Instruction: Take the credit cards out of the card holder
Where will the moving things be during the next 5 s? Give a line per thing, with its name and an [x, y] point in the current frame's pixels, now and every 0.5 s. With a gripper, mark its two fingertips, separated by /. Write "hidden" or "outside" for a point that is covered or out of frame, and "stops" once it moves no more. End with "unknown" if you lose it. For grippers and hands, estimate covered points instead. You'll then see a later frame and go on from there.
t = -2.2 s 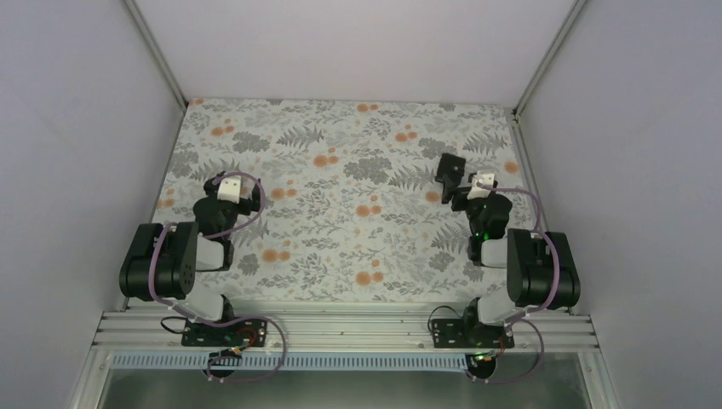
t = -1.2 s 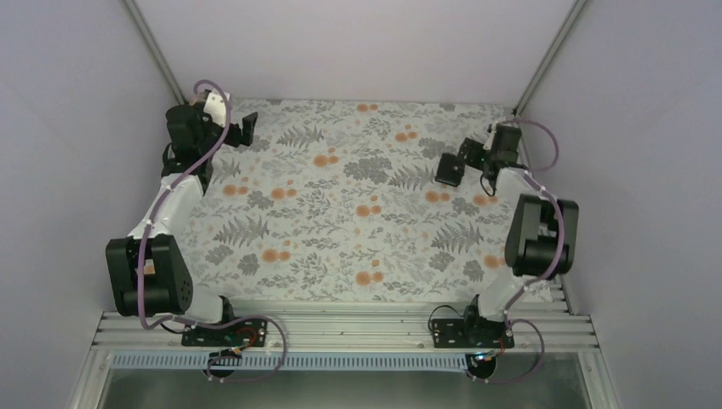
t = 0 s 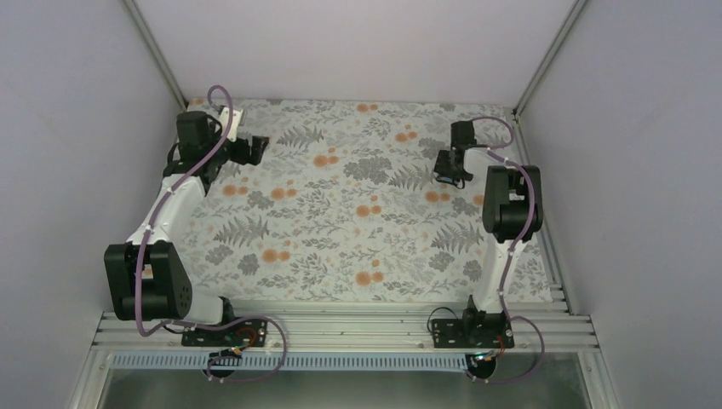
black card holder: [449, 168] [379, 146] [320, 132] [307, 137] [307, 145] [310, 159] [313, 174] [318, 168] [321, 144] [313, 130] [306, 123]
robot's left gripper: [236, 128]/[268, 139] [257, 113]/[286, 128] [289, 108]/[310, 126] [299, 119]/[307, 128] [302, 132]/[304, 135] [314, 152]/[315, 158] [314, 159]/[314, 165] [310, 140]/[317, 179] [316, 158]/[317, 163] [301, 135]/[304, 138] [300, 134]/[303, 138]
robot's right gripper: [440, 167]/[461, 172] [393, 142]/[414, 143] [310, 136]/[329, 125] [295, 144]/[314, 128] [313, 163]/[337, 130] [320, 168]/[326, 128] [320, 168]/[319, 161] [327, 162]/[327, 156] [332, 146]/[336, 135] [339, 129]/[352, 122] [314, 126]/[324, 121]

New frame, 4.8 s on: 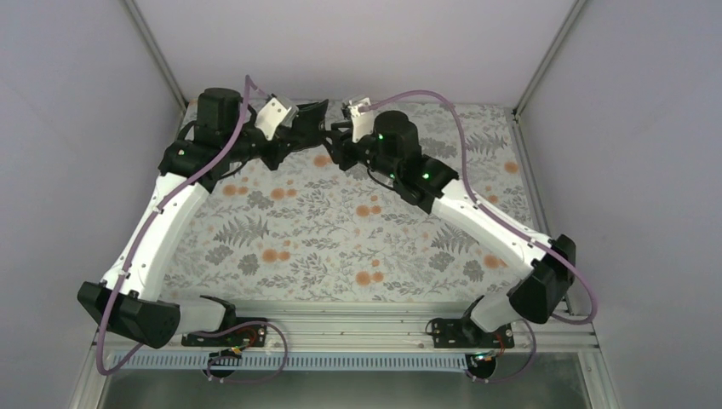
black card holder: [308, 124] [307, 124] [321, 136] [324, 157] [324, 169] [323, 170] [323, 171] [329, 144] [322, 138] [316, 144] [315, 150]
robot's left gripper: [300, 135]/[303, 138] [297, 133]/[301, 136] [311, 142]/[313, 145] [309, 158]/[311, 162] [313, 175]/[314, 179] [314, 176]/[314, 181] [314, 177]/[314, 182] [299, 134]/[315, 172] [305, 138]/[325, 167] [313, 149]/[318, 156] [313, 153]/[319, 168]
robot's right gripper: [318, 133]/[331, 127] [318, 122]/[320, 121] [356, 125]/[358, 124] [358, 160]/[370, 138] [344, 173]/[346, 146] [338, 172]/[338, 145] [335, 172]/[335, 169] [340, 142]/[342, 139] [334, 140]/[336, 139] [325, 146]/[327, 145] [326, 152]/[327, 150]

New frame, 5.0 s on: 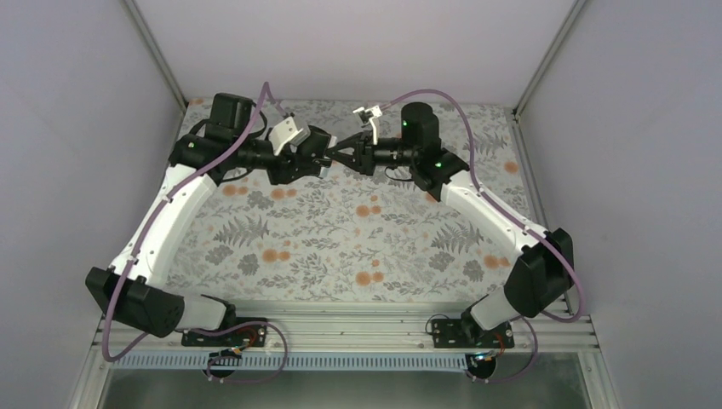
black card holder: [315, 150] [316, 152] [317, 157] [318, 165] [318, 169] [319, 174] [316, 173] [314, 151] [310, 146] [304, 139] [304, 137]
robot's left gripper: [313, 154]/[319, 168] [312, 155]/[318, 176] [313, 168]/[315, 174] [315, 176]/[315, 182] [315, 180]/[315, 187] [316, 184]/[316, 190] [310, 156]/[317, 195] [288, 136]/[311, 170] [294, 132]/[319, 163] [285, 120]/[313, 153] [288, 106]/[318, 139]
robot's right gripper: [326, 153]/[327, 151] [326, 151]/[326, 149] [331, 163]/[334, 149] [342, 162]/[349, 140] [335, 164]/[341, 146] [330, 175]/[332, 154] [324, 167]/[324, 165] [333, 145]/[334, 145] [319, 144]/[320, 144] [310, 132]/[311, 132] [309, 129]/[310, 129]

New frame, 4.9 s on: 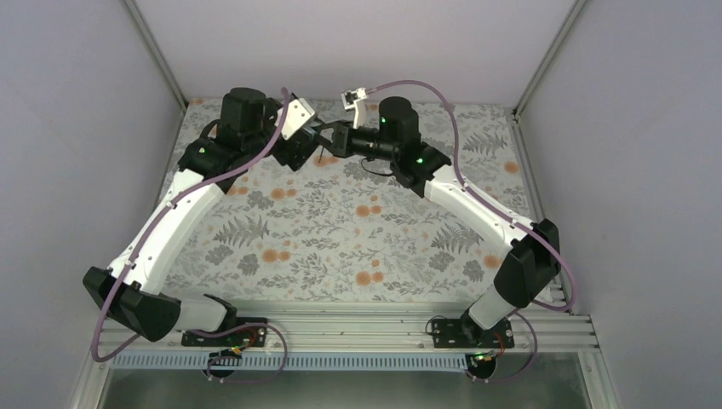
black card holder: [305, 138] [303, 136] [302, 138] [304, 141] [307, 141] [299, 152] [297, 164] [303, 174] [305, 180] [307, 186] [307, 186]
red credit card: hidden hidden [295, 141] [297, 145] [298, 144] [290, 153] [291, 166] [298, 179] [300, 188] [301, 196] [301, 196]
robot's left gripper: [289, 110]/[318, 143] [279, 108]/[308, 145] [274, 109]/[301, 144] [283, 131]/[292, 147] [292, 139]/[295, 144] [286, 157]/[289, 162] [281, 172]/[284, 175] [299, 183]/[301, 187] [301, 193]/[302, 197] stops
robot's right gripper: [309, 132]/[310, 132] [316, 131]/[317, 131] [317, 140]/[318, 140] [323, 143]/[323, 142] [327, 146]/[327, 145] [350, 131]/[364, 123] [308, 187]/[311, 177] [313, 179]/[315, 172] [316, 189]/[317, 182] [312, 197]/[312, 190] [313, 192]/[313, 190]

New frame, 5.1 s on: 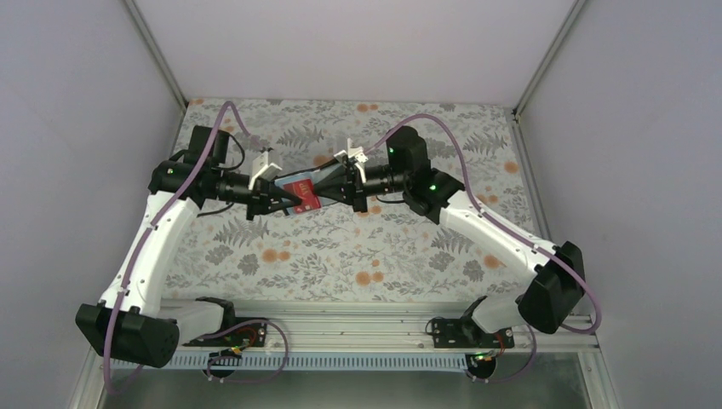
red credit card: [301, 195] [301, 195] [299, 195] [299, 195] [298, 193] [301, 192] [305, 193] [305, 194] [306, 192] [314, 187] [323, 181]
robot's right gripper: [313, 192]/[313, 190] [313, 196]/[313, 191] [310, 202]/[310, 192] [313, 210]/[311, 194] [308, 191]/[308, 189] [311, 189]/[311, 187] [317, 190]/[318, 188] [320, 190]/[321, 187] [317, 194]/[317, 192] [321, 189]/[321, 188] [331, 182]/[332, 181]

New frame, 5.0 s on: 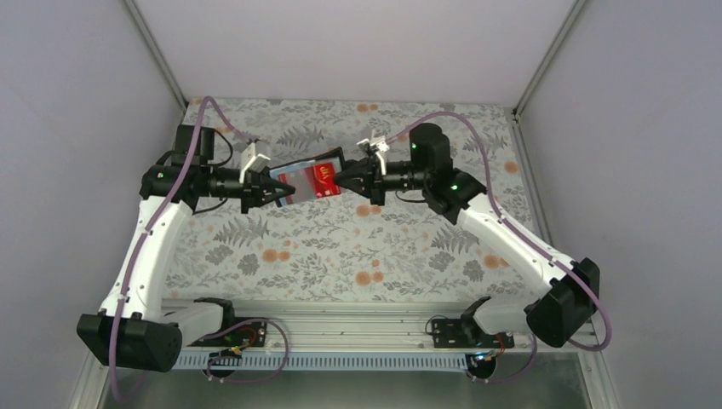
black card holder: [307, 177] [299, 166] [292, 157] [294, 158] [296, 160] [299, 170] [302, 173] [308, 172] [308, 173] [304, 171] [301, 171]
red credit card: [324, 181] [364, 188] [397, 194] stops
robot's left gripper: [293, 185]/[294, 189] [277, 167]/[280, 170] [276, 166]/[278, 169] [276, 166]/[279, 169] [278, 167]/[281, 170] [285, 176]/[287, 179] [286, 179]/[288, 186] [286, 176]/[290, 188] [283, 170]/[289, 180] [284, 169]/[291, 186] [286, 175]/[292, 197]
robot's right gripper: [335, 179]/[335, 178] [402, 154]/[403, 154] [403, 194]/[403, 195] [401, 192]/[404, 193] [408, 177]/[417, 178] [330, 169]/[349, 144] [318, 171]/[319, 170] [328, 171]/[329, 169] [327, 177]/[328, 175] [321, 176]/[321, 175] [318, 171]/[319, 169]

